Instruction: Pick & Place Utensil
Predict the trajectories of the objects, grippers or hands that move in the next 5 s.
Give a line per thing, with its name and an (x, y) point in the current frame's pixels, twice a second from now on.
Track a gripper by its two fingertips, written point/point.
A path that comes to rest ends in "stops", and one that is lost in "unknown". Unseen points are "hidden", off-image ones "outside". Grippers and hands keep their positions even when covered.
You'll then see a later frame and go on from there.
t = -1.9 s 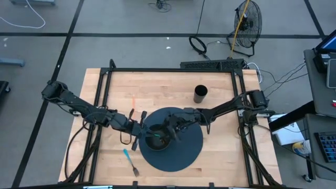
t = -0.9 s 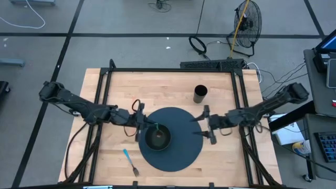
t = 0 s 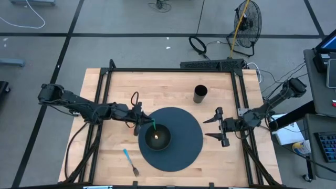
robot's left gripper: (154, 121)/(154, 121) (154, 119)/(154, 119) (154, 118)/(154, 119) (154, 116)/(154, 118) (154, 115)/(154, 118) (148, 118)/(147, 121) (135, 138)/(134, 141) (134, 162)/(133, 165) (132, 162)/(132, 164) (130, 163)/(132, 165) (132, 166)/(135, 166)
robot's right gripper: (205, 133)/(203, 123) (205, 133)/(203, 123) (203, 135)/(202, 124) (203, 135)/(202, 124) (203, 135)/(202, 124) (203, 135)/(202, 124) (203, 135)/(202, 124) (204, 135)/(202, 124) (204, 134)/(203, 124) (206, 138)/(204, 128) (210, 146)/(207, 136)

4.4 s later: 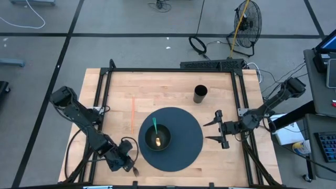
robot's left gripper: (130, 163)/(132, 165) (132, 165)/(134, 166) (133, 171)/(136, 172) (125, 172)/(127, 173) (125, 169)/(132, 170) (126, 163)/(135, 163) (133, 163)/(138, 163) (134, 163)/(137, 163) (131, 163)/(134, 163) stops
robot's right gripper: (205, 137)/(203, 126) (209, 145)/(206, 134) (211, 147)/(207, 137) stops

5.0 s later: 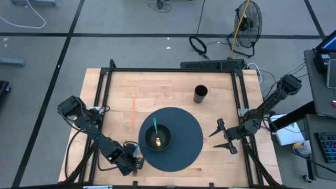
fork with blue handle: (135, 161) (135, 161) (135, 161) (135, 160) (135, 157) (130, 151) (124, 144) (124, 144) (126, 145) stops
orange straw: (133, 115) (133, 115) (133, 115) (133, 115) (133, 115) (132, 104) (130, 93) stops
robot's left gripper: (133, 162)/(134, 162) (132, 162)/(138, 162) (132, 161)/(134, 162) (132, 160)/(132, 160) (131, 159)/(131, 159) (121, 147)/(121, 147) (120, 146)/(120, 146) (123, 149)/(125, 149) (120, 144)/(125, 145) (123, 145)/(125, 145) (123, 148)/(125, 148)
robot's right gripper: (213, 146)/(209, 137) (216, 151)/(211, 142) (219, 154)/(213, 145) stops

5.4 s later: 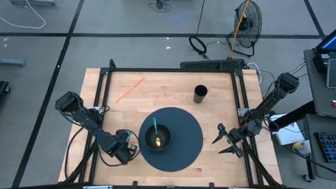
fork with blue handle: (127, 145) (126, 143) (126, 141) (129, 136) (135, 129) (146, 123) (153, 123) (155, 123) (156, 124) (158, 125) (159, 126)
robot's left gripper: (125, 146)/(125, 146) (125, 143)/(125, 143) (124, 142)/(124, 142) (125, 139)/(125, 139) (135, 131)/(135, 131) (146, 124)/(146, 124) (154, 124)/(154, 124) (155, 124)/(155, 124) (158, 125)/(158, 125) (160, 127)/(160, 127) (160, 129)/(160, 129)

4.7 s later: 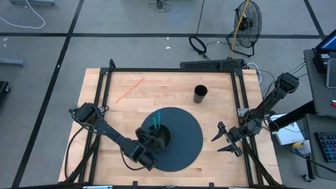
fork with blue handle: (159, 125) (159, 127) (159, 129) (159, 132) stops
robot's left gripper: (160, 128)/(160, 128) (160, 129)/(160, 129) (159, 130)/(160, 130) (158, 130)/(160, 131) (158, 126)/(160, 127) (149, 117)/(150, 118) (136, 108)/(137, 110) (129, 104)/(131, 106) (147, 140)/(147, 143) (137, 100)/(137, 103) (134, 98)/(134, 100)
robot's right gripper: (217, 151)/(212, 142) (217, 151)/(212, 142) (217, 151)/(212, 142) (217, 151)/(212, 142) (217, 151)/(212, 142) (217, 151)/(212, 141) (211, 141)/(208, 131) (198, 126)/(198, 116) (198, 120)/(199, 110) (194, 110)/(197, 100) (199, 98)/(202, 90)

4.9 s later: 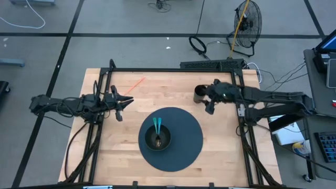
robot's right gripper: (199, 99)/(202, 91) (202, 85)/(206, 78) (201, 85)/(205, 80) (202, 87)/(205, 83) (203, 89)/(206, 86) (202, 87)/(205, 84) (202, 87)/(205, 84) (202, 87)/(204, 84) (201, 87)/(204, 85) stops

